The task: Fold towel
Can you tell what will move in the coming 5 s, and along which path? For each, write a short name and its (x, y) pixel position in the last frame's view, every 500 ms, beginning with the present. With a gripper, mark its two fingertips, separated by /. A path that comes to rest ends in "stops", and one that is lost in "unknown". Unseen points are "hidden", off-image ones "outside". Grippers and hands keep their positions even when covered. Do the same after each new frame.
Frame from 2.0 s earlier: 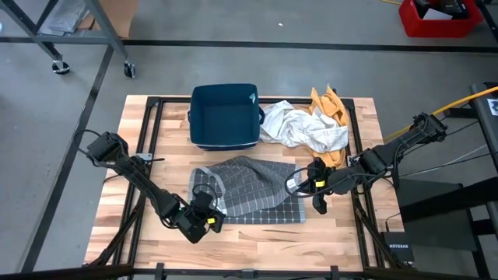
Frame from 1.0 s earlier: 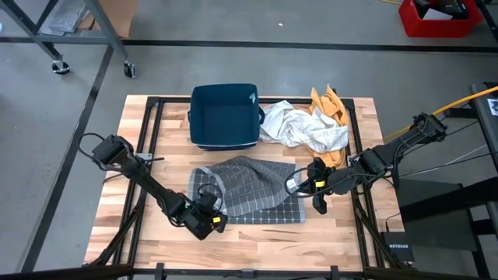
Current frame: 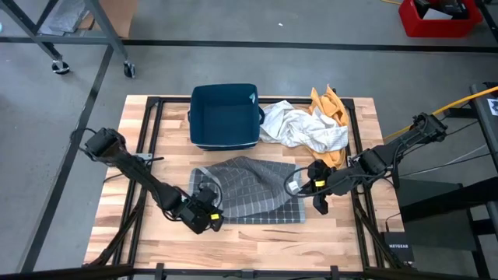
robot's left gripper: (221, 212)/(222, 212) (198, 210)/(198, 210) (188, 212)/(188, 212) (189, 212)/(189, 212) (187, 213)/(187, 213) (185, 212)/(188, 216) (183, 215)/(185, 220) (187, 211)/(189, 216) (195, 200)/(197, 204) (204, 181)/(207, 184) (212, 179)/(215, 183)
robot's right gripper: (299, 192)/(299, 192) (293, 204)/(293, 204) (294, 213)/(294, 213) (304, 202)/(304, 201) (300, 203)/(300, 203) (303, 210)/(305, 205) (305, 196)/(308, 188) (302, 218)/(304, 210) (297, 225)/(299, 217) (294, 220)/(295, 212) (290, 223)/(290, 216)

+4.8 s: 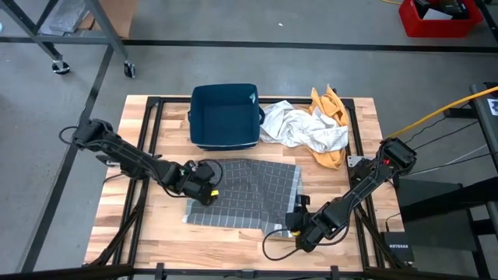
robot's left gripper: (211, 180)/(214, 184) (212, 177)/(215, 181) (208, 172)/(211, 176) (207, 174)/(210, 178) (208, 180)/(209, 183) (208, 180)/(209, 182) (206, 180)/(206, 181) (195, 173)/(195, 173) (190, 164)/(190, 164) (196, 186)/(196, 186) (198, 170)/(203, 174)
robot's right gripper: (289, 225)/(290, 216) (292, 221)/(292, 220) (307, 221)/(307, 221) (309, 222)/(309, 221) (303, 212)/(303, 210) (305, 197)/(305, 196) (296, 188)/(297, 187) (301, 188)/(301, 187) stops

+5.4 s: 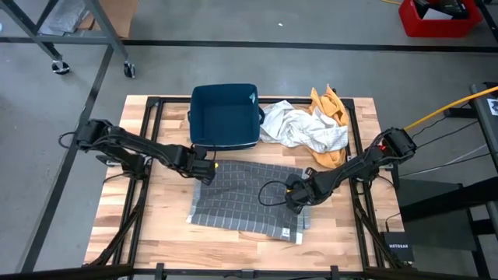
robot's left gripper: (197, 167)/(202, 171) (204, 170)/(209, 173) (204, 164)/(206, 165) (204, 157)/(204, 157) (199, 156)/(201, 157) (199, 157)/(202, 158) (213, 163)/(216, 165) (221, 169)/(222, 172) (221, 169)/(222, 172) (218, 182)/(219, 185) (218, 190)/(219, 193)
robot's right gripper: (297, 193)/(298, 192) (299, 197)/(300, 196) (299, 196)/(299, 195) (299, 196)/(300, 195) (301, 189)/(301, 188) (302, 190)/(302, 189) (303, 191)/(303, 190) (306, 191)/(307, 189) (301, 185)/(308, 180) (302, 181)/(309, 177) (297, 181)/(305, 177)

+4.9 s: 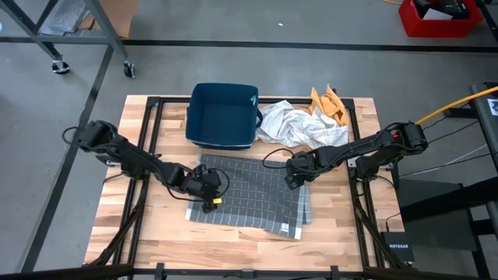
robot's left gripper: (218, 189)/(219, 192) (220, 194)/(221, 197) (220, 196)/(220, 200) (219, 197)/(220, 200) (219, 197)/(220, 200) (219, 197)/(220, 200) (224, 197)/(225, 201) (226, 200)/(227, 204) stops
robot's right gripper: (297, 181)/(304, 177) (298, 178)/(304, 175) (300, 171)/(300, 170) (302, 167)/(302, 167) (310, 163)/(310, 163) (309, 171)/(312, 169) (308, 177)/(316, 173) (303, 186)/(310, 180) (301, 211)/(306, 204) (303, 225)/(310, 222) (298, 230)/(305, 228)

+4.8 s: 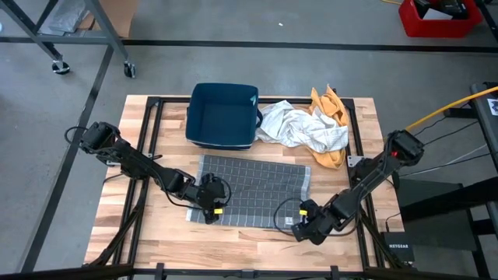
gray checked towel: (251, 193) (251, 193) (251, 194) (251, 194) (252, 195) (253, 196) (256, 198) (260, 201) stops
robot's right gripper: (300, 234)/(308, 231) (298, 229)/(305, 227) (300, 229)/(301, 229) (303, 235)/(303, 234) (306, 238)/(307, 238) (294, 231)/(295, 230) (311, 241)/(312, 241) (315, 242)/(316, 241) (312, 245)/(321, 241) (319, 243)/(327, 241) (314, 239)/(322, 237)

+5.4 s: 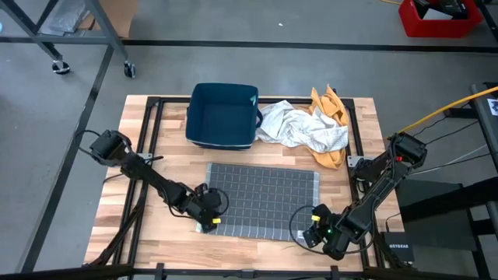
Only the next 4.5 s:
gray checked towel: (260, 201) (256, 196) (253, 191) (253, 192) (250, 193) (246, 195) stops
robot's left gripper: (217, 208)/(219, 215) (204, 194)/(207, 201) (208, 196)/(211, 202) (215, 202)/(218, 208) (207, 196)/(210, 202) (204, 193)/(207, 199) (209, 203)/(211, 209) (215, 207)/(217, 214) stops
robot's right gripper: (309, 234)/(316, 231) (307, 237)/(312, 232) (297, 212)/(303, 208) (300, 195)/(307, 190) (290, 216)/(296, 210) (262, 229)/(266, 225) (254, 214)/(259, 210) (254, 201)/(257, 198) (256, 193)/(256, 193) (271, 191)/(271, 190)

